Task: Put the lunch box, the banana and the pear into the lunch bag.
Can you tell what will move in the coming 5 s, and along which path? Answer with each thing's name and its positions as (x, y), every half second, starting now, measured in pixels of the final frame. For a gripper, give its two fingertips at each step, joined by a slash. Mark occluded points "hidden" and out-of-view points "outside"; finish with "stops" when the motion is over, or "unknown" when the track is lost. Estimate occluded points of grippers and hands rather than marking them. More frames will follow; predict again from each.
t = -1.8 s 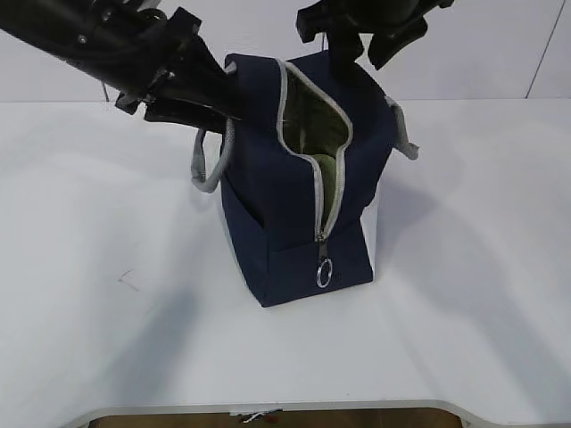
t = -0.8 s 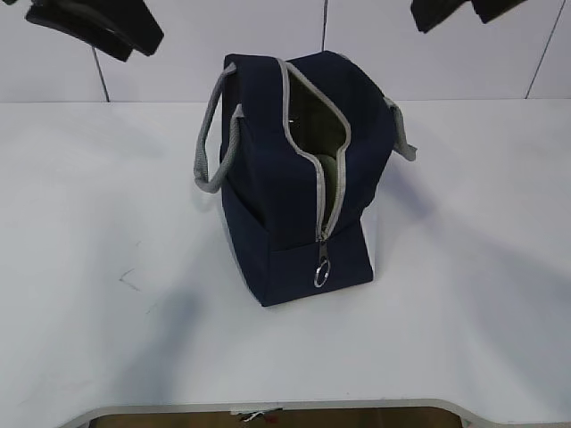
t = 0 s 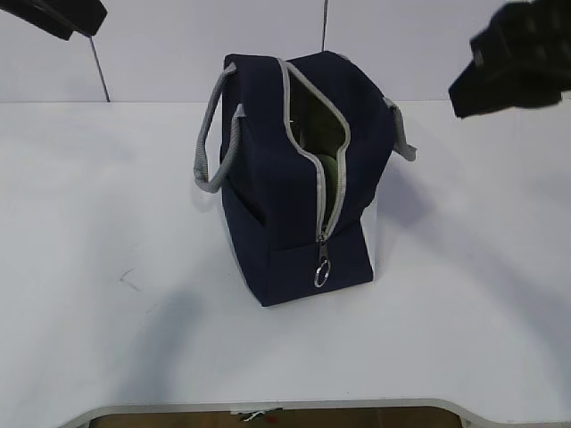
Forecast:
robot's left gripper: (95, 27)/(117, 22) (96, 27)/(117, 22) (102, 25)/(123, 20) (96, 10)/(117, 2) (96, 4)/outside (96, 3)/outside stops
robot's right gripper: (457, 121)/(501, 109) (521, 171)/(560, 141) (533, 221)/(568, 189) (493, 246)/(527, 216) (391, 286)/(416, 256) (357, 317)/(381, 294) (331, 321)/(353, 302) (313, 308)/(341, 288) (305, 298)/(333, 278) (299, 297)/(327, 276) (300, 296)/(326, 277)

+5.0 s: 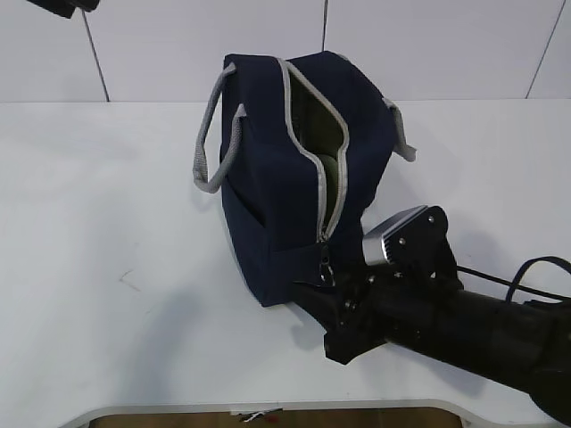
robot's left gripper: (94, 0)/outside (94, 0)/outside (94, 0)/outside outside outside outside outside (72, 77)/(93, 76) (79, 143)/(104, 144) (108, 192)/(132, 197) (145, 217)/(169, 227)
robot's right gripper: (299, 297)/(326, 276) (303, 294)/(323, 279) (312, 286)/(322, 279) (316, 286)/(320, 284) (316, 287)/(321, 284) (318, 286)/(319, 285) (326, 271)/(327, 270) (340, 239)/(341, 239) (343, 243)/(344, 243) (343, 244)/(344, 244) (360, 225)/(361, 225)

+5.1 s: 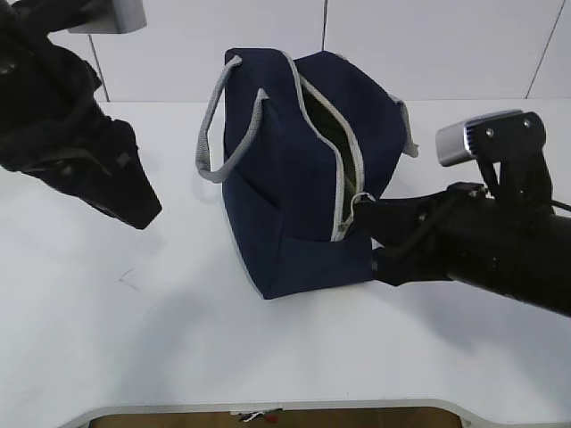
navy lunch bag with grey handles: (304, 170) (301, 167) (299, 162) (297, 158) (291, 159) (283, 164) (275, 170) (268, 174) (262, 177) (256, 179) (252, 181)
robot's left gripper: (154, 216)/(178, 226) (205, 223)/(228, 236) (246, 217)/(269, 230) (286, 163)/(313, 176) (295, 154)/(324, 165) (281, 184)/(281, 184) (244, 175)/(244, 175) (231, 164)/(231, 164) (222, 170)/(222, 170) (212, 176)/(212, 176) (202, 173)/(202, 173)
robot's right gripper: (359, 217)/(360, 217) (339, 123)/(340, 123) (332, 71)/(333, 71) (328, 65)/(329, 65) (321, 57)/(322, 58) (318, 59)/(319, 59) (312, 54)/(313, 54) (299, 16)/(300, 16) (297, 9)/(298, 9) (291, 10)/(292, 11) (291, 35)/(292, 35)

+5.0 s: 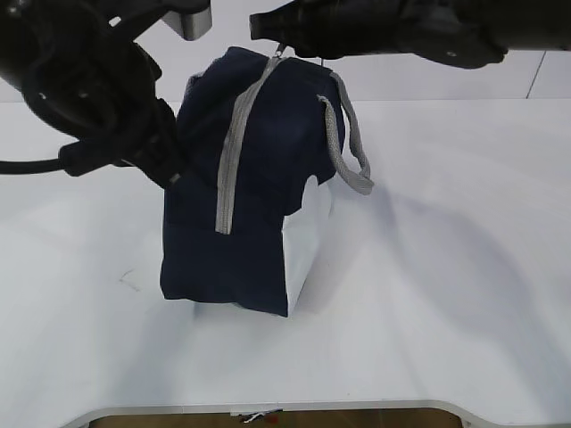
navy lunch bag with grey handles: (252, 181) (249, 183) (249, 184) (250, 185) (254, 186) (254, 186) (254, 187) (254, 187) (253, 188) (244, 188) (234, 181)
robot's left gripper: (203, 173)/(203, 173) (199, 173)/(199, 173) (197, 176)/(197, 176) (202, 180)/(202, 180) (182, 154)/(215, 175) (153, 58)/(192, 62) (218, 83)/(253, 83) (238, 95)/(263, 93) (255, 108)/(259, 107) (252, 117)/(253, 117) (233, 95)/(233, 95)
robot's right gripper: (290, 34)/(291, 33) (300, 25)/(301, 25) (295, 42)/(296, 42) (295, 42)/(296, 42) (296, 37)/(297, 37) (296, 37)/(297, 37) (295, 36)/(296, 36) (295, 36)/(296, 36) (295, 36)/(296, 36) (297, 37)/(298, 37) (311, 37)/(312, 37)

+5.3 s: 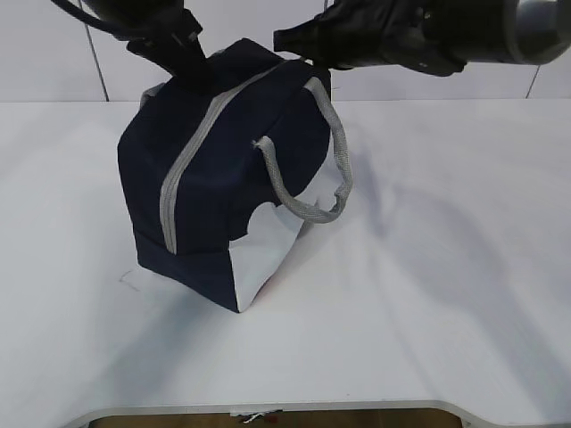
navy lunch bag with grey handles: (227, 173) (220, 185) (217, 188) stops
robot's left gripper: (228, 89)/(228, 89) (225, 93)/(226, 93) (225, 94)/(226, 94) (225, 95)/(225, 95) (225, 95)/(225, 95) (225, 96)/(225, 96) (223, 95)/(227, 97) (221, 93)/(233, 99) (206, 79)/(234, 91) (181, 88)/(214, 99) (158, 49)/(197, 54)
robot's right gripper: (318, 51)/(319, 51) (328, 90)/(329, 90) (332, 102)/(333, 102) (330, 117)/(331, 118) (331, 120)/(332, 120) (329, 123)/(336, 124) (323, 114)/(351, 116) (327, 78)/(357, 81) (346, 47)/(378, 45) (389, 66)/(424, 57) (419, 85)/(456, 76)

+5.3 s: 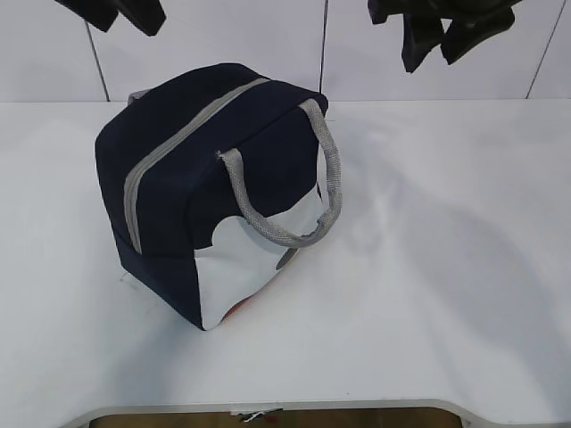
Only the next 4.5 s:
robot's left gripper: (135, 25)/(177, 26) (58, 15)/(100, 19) outside outside stops
robot's right gripper: (404, 66)/(442, 59) (392, 8)/(433, 10) (489, 25)/(534, 28) outside outside stops

